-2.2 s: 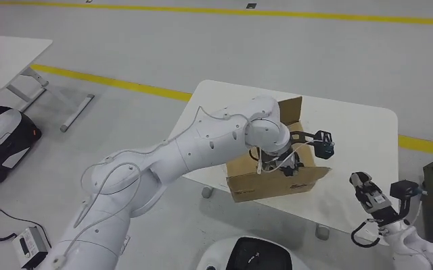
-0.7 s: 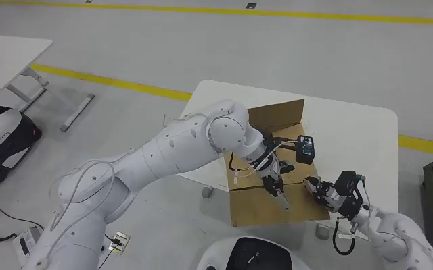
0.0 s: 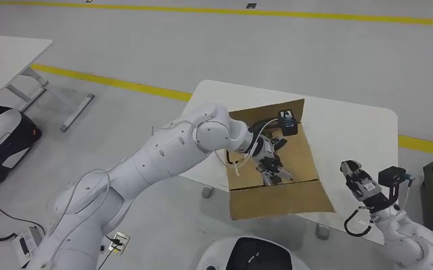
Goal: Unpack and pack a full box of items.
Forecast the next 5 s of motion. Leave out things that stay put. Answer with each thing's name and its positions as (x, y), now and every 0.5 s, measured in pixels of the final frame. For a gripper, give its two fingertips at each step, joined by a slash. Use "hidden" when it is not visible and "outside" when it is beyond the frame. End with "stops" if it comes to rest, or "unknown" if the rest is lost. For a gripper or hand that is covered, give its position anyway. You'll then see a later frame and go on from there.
brown cardboard box: (273, 164) (263, 167) (255, 170) (255, 170) (255, 170) (255, 170) (255, 170) (255, 169) (254, 169) (259, 167) (280, 169)
small white spray bottle: (267, 180) (258, 180) (251, 181) (251, 181) (251, 181) hidden hidden hidden hidden hidden (275, 180)
round metal flange: (276, 179) (268, 178) (260, 178) (260, 178) (260, 178) (260, 178) (260, 177) (260, 176) (260, 176) (263, 175) (281, 178)
robot's left gripper: (282, 144)/(292, 182) (265, 139)/(281, 173) (253, 133)/(275, 161) (234, 138)/(262, 166) (234, 138)/(261, 167) (231, 140)/(258, 168) (226, 142)/(250, 170) (230, 143)/(252, 172) (233, 142)/(248, 162) (238, 142)/(239, 143) (252, 141)/(252, 141)
robot's right gripper: (341, 162)/(341, 162) (310, 173)/(310, 173) (301, 185)/(301, 185) (317, 178)/(317, 178) (317, 180)/(318, 180) (319, 182)/(319, 182) (320, 182)/(320, 182) (319, 181)/(319, 181) (320, 182)/(320, 182) (320, 182)/(320, 182) (329, 178)/(329, 178)

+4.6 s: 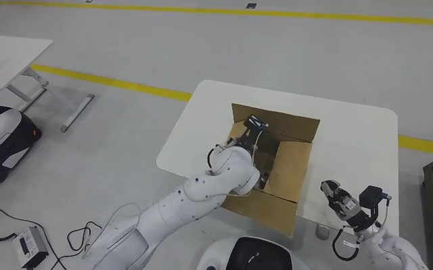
brown cardboard box: (261, 167) (285, 169) (281, 168) (279, 168) (277, 168) (277, 168) (277, 168) (277, 168) (277, 168) (275, 167) (273, 167)
round metal flange: (265, 175) (285, 179) (283, 178) (283, 178) (283, 178) (283, 178) (283, 178) (282, 178) (281, 178) hidden hidden
robot's left gripper: (240, 142)/(241, 142) (252, 140)/(253, 141) (231, 127)/(256, 134) (200, 118)/(235, 129) (199, 121)/(232, 133) (232, 116)/(269, 135) (276, 162)/(301, 184) (275, 164)/(302, 181) (283, 170)/(315, 181) (281, 169)/(313, 179) (279, 169)/(311, 178)
robot's right gripper: (321, 182)/(321, 182) (331, 178)/(331, 178) (332, 175)/(332, 175) (333, 175)/(333, 175) (336, 175)/(336, 175) (344, 175)/(344, 175) (346, 178)/(346, 178) (330, 181)/(330, 181) (323, 181)/(323, 181) (319, 183)/(319, 183) (317, 182)/(317, 182)

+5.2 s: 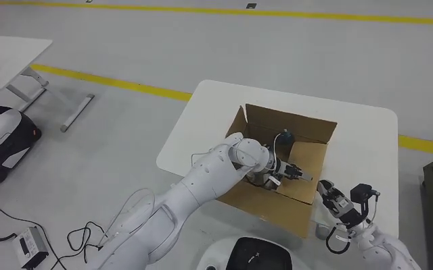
brown cardboard box: (272, 167) (273, 167) (281, 173) (285, 173) (288, 173) (288, 173) (288, 173) (288, 173) (288, 173) (286, 173) (284, 173)
small white spray bottle: (268, 178) (268, 179) (273, 183) (273, 183) (274, 185) hidden hidden (274, 185) (274, 185) (271, 184) (268, 184)
robot's left gripper: (282, 171)/(314, 180) (293, 172)/(323, 173) (307, 166)/(339, 171) (337, 168)/(377, 183) (346, 181)/(391, 202) (339, 185)/(382, 206) (345, 175)/(390, 198) (297, 149)/(338, 170) (267, 147)/(306, 162) (267, 147)/(306, 163) (256, 150)/(294, 164)
robot's right gripper: (316, 182)/(316, 182) (314, 181)/(314, 180) (334, 180)/(334, 180) (362, 189)/(371, 187) (382, 199)/(400, 195) (397, 200)/(420, 200) (403, 201)/(426, 200) (401, 196)/(417, 183) (350, 181)/(377, 168) (354, 179)/(357, 178) (354, 180)/(357, 179)

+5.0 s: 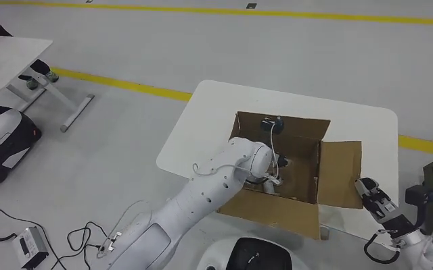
robot's left gripper: (256, 150)/(294, 164) (244, 154)/(278, 170) (242, 157)/(275, 172) (241, 162)/(274, 174) (242, 159)/(273, 172) (245, 155)/(276, 169) (248, 153)/(279, 169) (248, 153)/(279, 169) (248, 153)/(279, 169) (248, 153)/(279, 169) (243, 150)/(274, 167)
robot's right gripper: (354, 180)/(357, 179) (354, 186)/(371, 178) (354, 192)/(376, 180) (352, 192)/(374, 180) (350, 189)/(366, 178) (348, 190)/(367, 178) (348, 189)/(366, 177) (354, 181)/(356, 180) stops

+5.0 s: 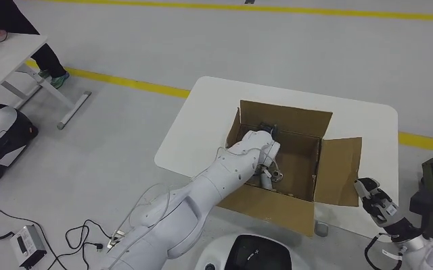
brown cardboard box: (284, 166) (284, 166) (284, 166) (284, 166) (286, 164) (287, 162) (286, 162) (285, 163) (286, 160) (293, 162) (298, 164)
clear plastic bottle: (253, 167) (253, 167) (253, 167) (253, 167) (258, 164) (266, 157) (273, 152) (275, 146) (276, 139) (263, 124) (231, 114)
small white spray bottle: (266, 179) (266, 179) (266, 179) (265, 178) (265, 175) (265, 173) (265, 173) (265, 174) (270, 172) (275, 173) (279, 174)
round metal flange: (277, 176) (277, 176) (277, 176) (277, 176) (278, 175) (279, 173) (278, 173) (278, 173) (283, 172) (287, 173) (291, 174)
robot's left gripper: (243, 150)/(274, 167) (239, 154)/(267, 169) (236, 157)/(266, 174) (238, 161)/(263, 175) (251, 161)/(265, 168) (261, 155)/(275, 163) (263, 153)/(278, 163) (264, 153)/(279, 163) (263, 149)/(278, 160) (248, 133)/(264, 143) (219, 121)/(236, 129)
robot's right gripper: (352, 182)/(357, 179) (353, 182)/(357, 179) (353, 182)/(357, 179) (353, 182)/(357, 179) (350, 184)/(360, 178) (347, 196)/(364, 179) (330, 187)/(340, 180) (336, 182)/(337, 181) (344, 174)/(344, 174) (355, 171)/(355, 171) (363, 172)/(364, 172)

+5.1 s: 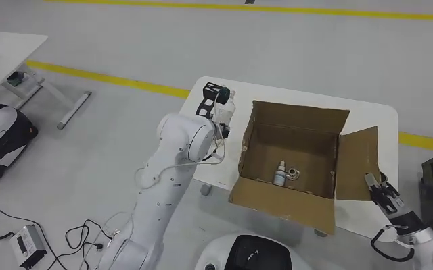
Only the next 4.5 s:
clear plastic bottle: (224, 113) (218, 138) hidden (221, 165) (221, 166) (221, 166) (221, 166) (221, 166) hidden hidden
robot's left gripper: (212, 122)/(229, 129) (202, 145)/(216, 152) (205, 160)/(218, 167) (205, 158)/(218, 164) (203, 161)/(216, 167) (199, 155)/(227, 169) (207, 143)/(240, 157) (213, 112)/(253, 131) (271, 116)/(312, 149) (289, 143)/(332, 170)
robot's right gripper: (364, 172)/(365, 172) (364, 174)/(364, 173) (364, 176)/(364, 176) (365, 177)/(366, 177) (364, 177)/(364, 177) (360, 179)/(370, 176) (363, 183)/(381, 176) (368, 178)/(371, 177) (369, 182)/(375, 180) (374, 184)/(380, 182)

